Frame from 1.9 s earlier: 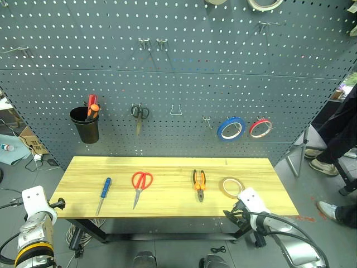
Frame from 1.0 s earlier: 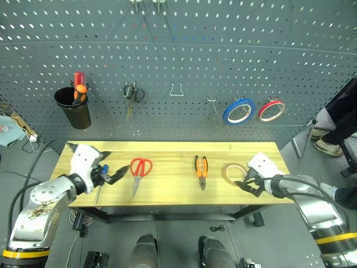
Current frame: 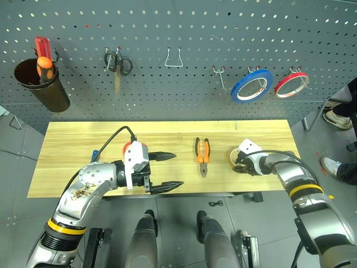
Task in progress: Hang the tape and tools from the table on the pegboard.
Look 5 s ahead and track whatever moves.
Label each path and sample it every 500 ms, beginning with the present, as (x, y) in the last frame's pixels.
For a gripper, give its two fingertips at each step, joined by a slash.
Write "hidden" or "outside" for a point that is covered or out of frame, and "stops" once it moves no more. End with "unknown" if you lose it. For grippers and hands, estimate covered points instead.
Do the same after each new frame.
yellow tape roll: (239, 158) (250, 163) (231, 100) (219, 86) (210, 84) (212, 88) (219, 87) (221, 88) hidden (219, 92) (222, 90)
orange-handled pliers: (203, 157) (206, 156) (199, 155) (200, 155) (198, 155) (200, 154) (201, 155) (199, 159) (176, 76) (176, 22) (180, 30)
left gripper: (184, 182)/(177, 156) (194, 170)/(185, 144) (174, 114)/(166, 103) (164, 104)/(155, 98) (154, 144)/(145, 133) (147, 174)/(138, 158) (144, 175)/(133, 159) (143, 172)/(132, 156) (131, 127)/(123, 117) (120, 78)/(114, 76) (117, 72)/(112, 73)
right gripper: (233, 169)/(238, 162) (249, 175)/(252, 170) (221, 121)/(225, 115) (209, 116)/(218, 101) (199, 135)/(211, 123) (195, 146)/(204, 134) (195, 151)/(204, 142) (194, 159)/(202, 156) (178, 98)/(186, 90) (175, 44)/(183, 38) (175, 52)/(183, 47)

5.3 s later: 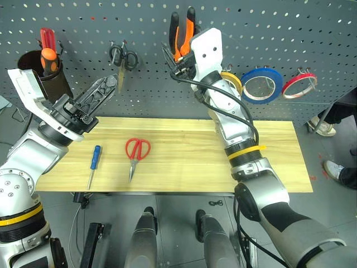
yellow tape roll: (224, 88) (224, 90) (227, 90) (225, 90) (224, 90) (223, 91) (222, 93) (223, 94) (221, 95) (218, 96) (216, 93)
orange-handled pliers: (182, 42) (184, 43) (183, 43) (181, 43) (181, 43) (182, 48) (184, 54) (183, 54) (181, 55) (178, 55) (177, 50)
red-handled scissors: (136, 156) (137, 156) (137, 156) (137, 156) (137, 156) (135, 120) (128, 79) (130, 87) (129, 88) (127, 80) (123, 76)
left gripper: (117, 75)/(112, 76) (135, 131)/(117, 128) (140, 162)/(117, 160) (138, 170)/(124, 168) (136, 169)/(129, 168) (132, 139)/(127, 138) (127, 103)/(122, 103) (130, 110)/(124, 108) (126, 123)/(111, 121) (109, 145)/(83, 143) (97, 159)/(76, 156)
right gripper: (176, 65)/(183, 60) (182, 98)/(201, 77) (187, 149)/(196, 125) (185, 158)/(191, 132) (185, 158)/(192, 132) (181, 123)/(193, 92) (177, 87)/(194, 51) (177, 91)/(193, 56) (175, 110)/(189, 78) (163, 149)/(173, 120) (147, 167)/(156, 137)

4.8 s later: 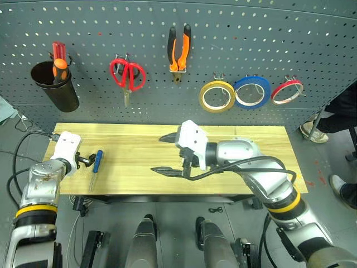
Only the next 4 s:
yellow tape roll: (217, 97) (215, 88) (215, 86) (223, 88) (233, 94) (232, 97) (231, 98) (229, 99) (228, 100)
orange-handled pliers: (178, 55) (174, 42) (170, 39) (178, 40) (197, 48) (199, 48) (196, 49) (195, 53) (194, 57)
red-handled scissors: (127, 79) (118, 71) (113, 69) (120, 68) (138, 69) (140, 69) (139, 70) (140, 73) (141, 77)
blue-handled screwdriver: (96, 169) (91, 166) (91, 165) (82, 114) (21, 47) hidden (57, 45) (64, 56) (70, 68)
left gripper: (95, 156)/(73, 153) (100, 163)/(81, 161) (94, 161)/(88, 160) (88, 112)/(80, 112) (35, 28)/(26, 29) (51, 6)/(35, 7) (79, 40)/(55, 39) (122, 101)/(100, 94) (165, 161)/(144, 149)
right gripper: (151, 169)/(158, 140) (143, 164)/(152, 134) (142, 156)/(152, 127) (149, 126)/(162, 98) (138, 86)/(155, 57) (137, 55)/(159, 28) (149, 65)/(173, 43) (177, 113)/(199, 96) (204, 161)/(224, 150)

